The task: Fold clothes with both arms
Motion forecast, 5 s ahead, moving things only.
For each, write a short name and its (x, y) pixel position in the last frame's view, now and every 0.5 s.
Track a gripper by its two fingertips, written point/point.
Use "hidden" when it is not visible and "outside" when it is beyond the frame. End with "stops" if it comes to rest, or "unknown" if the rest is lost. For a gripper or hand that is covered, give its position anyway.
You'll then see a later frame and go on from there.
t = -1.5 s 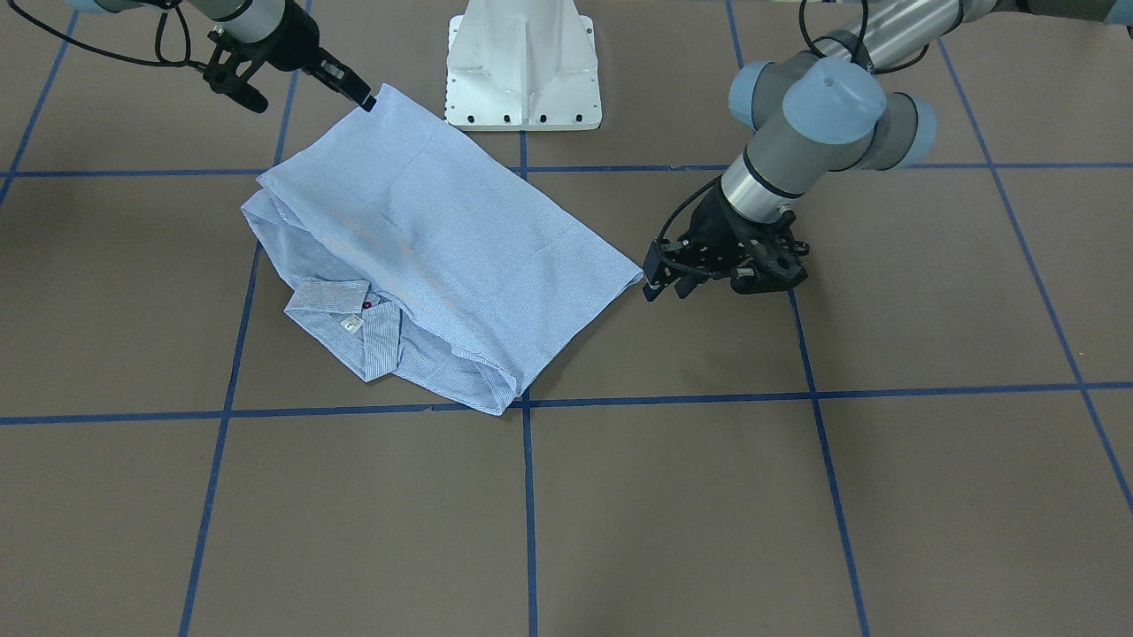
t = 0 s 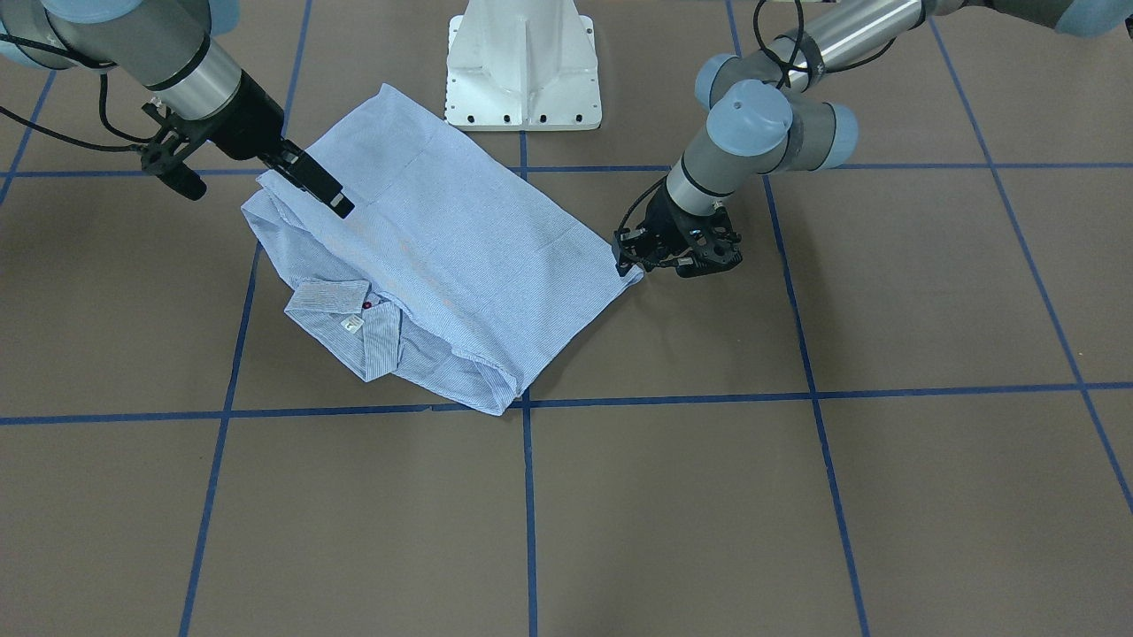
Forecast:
light blue striped shirt: (437, 251) (452, 261) (468, 271) (505, 309) (553, 360) stops
robot's left gripper: (642, 270)/(618, 274) (638, 272)/(622, 275) (645, 292)/(645, 292) (710, 399)/(710, 399) (732, 489)/(732, 490) (751, 482)/(725, 487) (800, 417)/(776, 419) (810, 408)/(785, 410) stops
robot's right gripper: (349, 213)/(312, 189) (347, 219)/(311, 193) (344, 222)/(308, 197) (334, 229)/(299, 202) (343, 245)/(308, 220) (399, 251)/(361, 233) (479, 245)/(436, 232) (504, 243)/(459, 229) (491, 238)/(450, 224) (478, 238)/(462, 232) (461, 217)/(461, 217)

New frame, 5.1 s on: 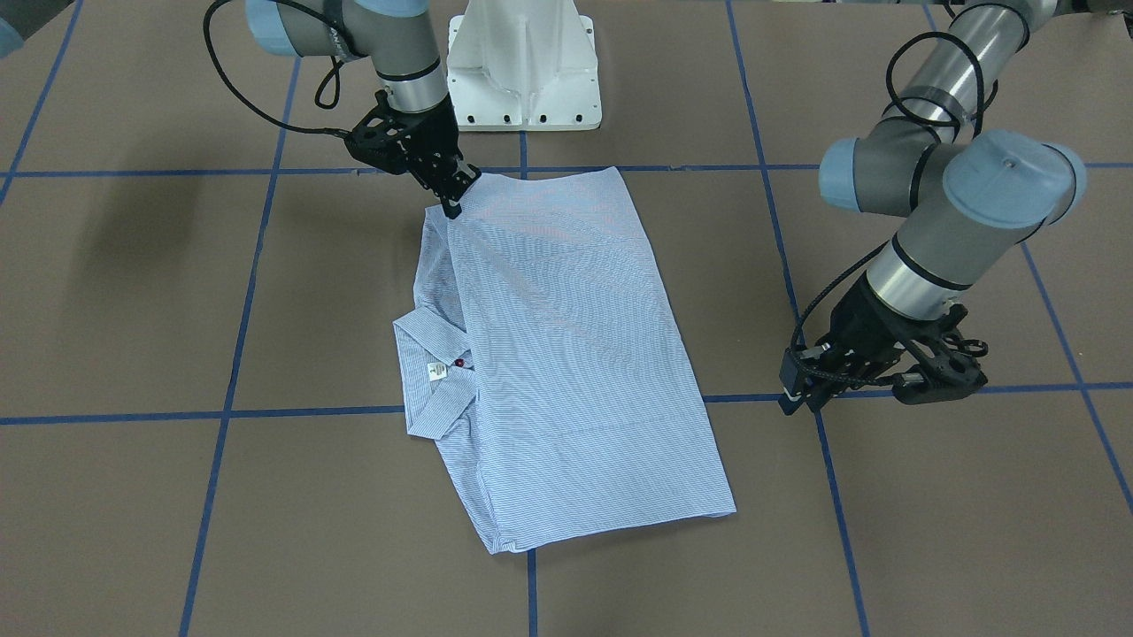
light blue striped shirt: (556, 361) (556, 361) (556, 361) (556, 361) (556, 361) (556, 361) (556, 361) (556, 361) (553, 356) (547, 345) (543, 336)
robot's left gripper: (808, 408)/(784, 410) (808, 407)/(784, 409) (808, 406)/(783, 408) (806, 404)/(782, 407) (807, 404)/(782, 407) (808, 404)/(783, 407) (809, 404)/(784, 407) (811, 403)/(786, 406) (806, 393)/(780, 396) (714, 263)/(687, 265) (644, 164)/(623, 172)
robot's right gripper: (455, 217)/(455, 217) (445, 227)/(442, 225) (449, 229)/(428, 221) (457, 227)/(434, 217) (456, 224)/(432, 212) (460, 218)/(431, 204) (460, 219)/(433, 205) (453, 218)/(444, 213) (450, 214)/(449, 213) (451, 191)/(450, 191) (449, 180)/(448, 179)

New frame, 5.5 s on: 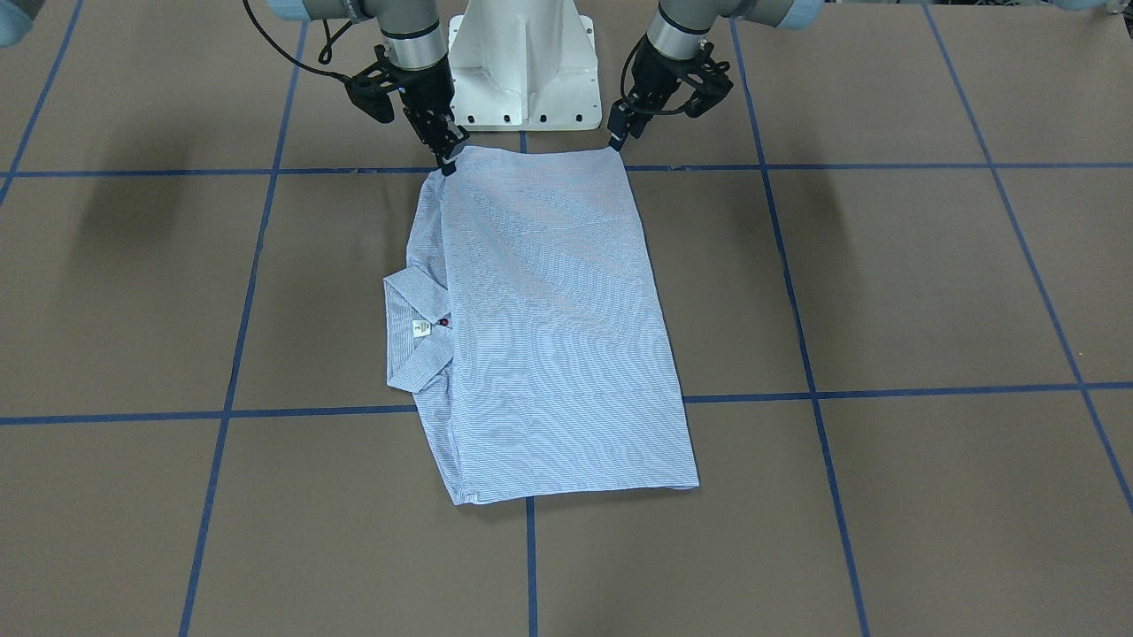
light blue striped shirt: (540, 329) (540, 328) (540, 327) (540, 326) (540, 322) (539, 334) (537, 355) (539, 383) (545, 415) (547, 439) (547, 454)
robot's left gripper: (629, 139)/(612, 151) (627, 139)/(609, 150) (617, 148)/(601, 158) (609, 156)/(608, 156) (602, 135)/(602, 135) (616, 163)/(616, 163) (646, 219)/(646, 219) (670, 304)/(669, 304) (688, 395)/(688, 395) (678, 454)/(678, 454) (698, 505)/(698, 506)
robot's right gripper: (449, 175)/(448, 175) (451, 173)/(450, 173) (450, 173)/(449, 173) (450, 173)/(449, 173) (451, 162)/(450, 161) (441, 173)/(440, 172) (442, 235)/(441, 234) (459, 326)/(458, 324) (482, 421)/(481, 419) (483, 476)/(482, 474) (474, 515)/(471, 510)

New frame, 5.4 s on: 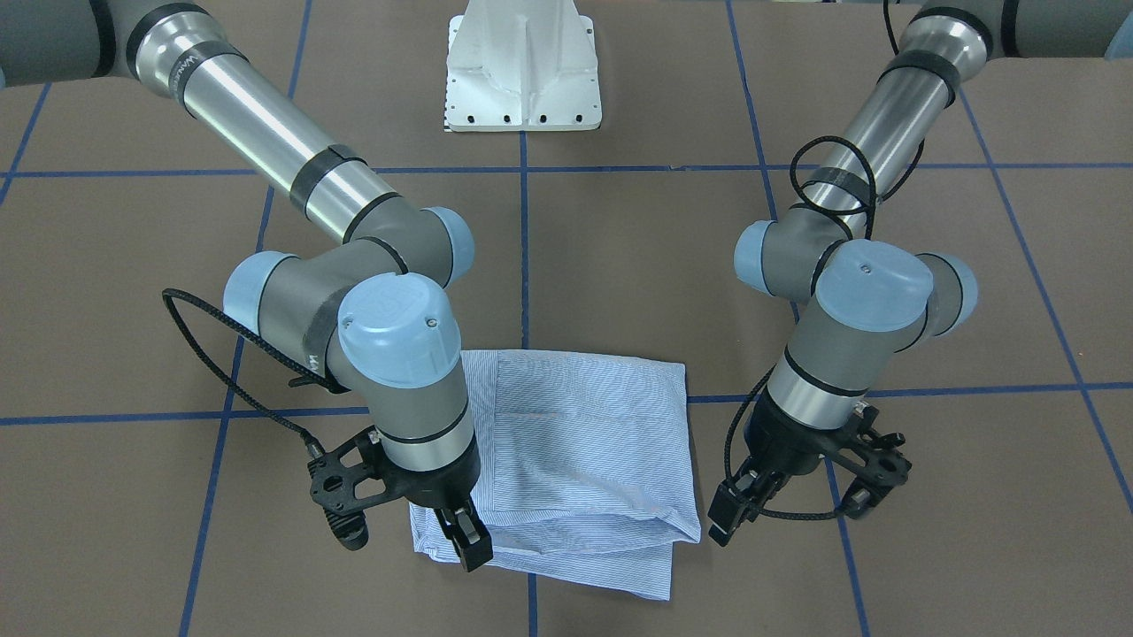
robot's left gripper: (743, 518)/(718, 539) (792, 488)/(760, 499) (950, 449)/(910, 441) outside/(1100, 407) outside outside outside outside outside stops
robot's right gripper: (470, 558)/(447, 515) (394, 540)/(350, 484) (182, 472)/(119, 444) outside outside outside outside outside outside outside outside

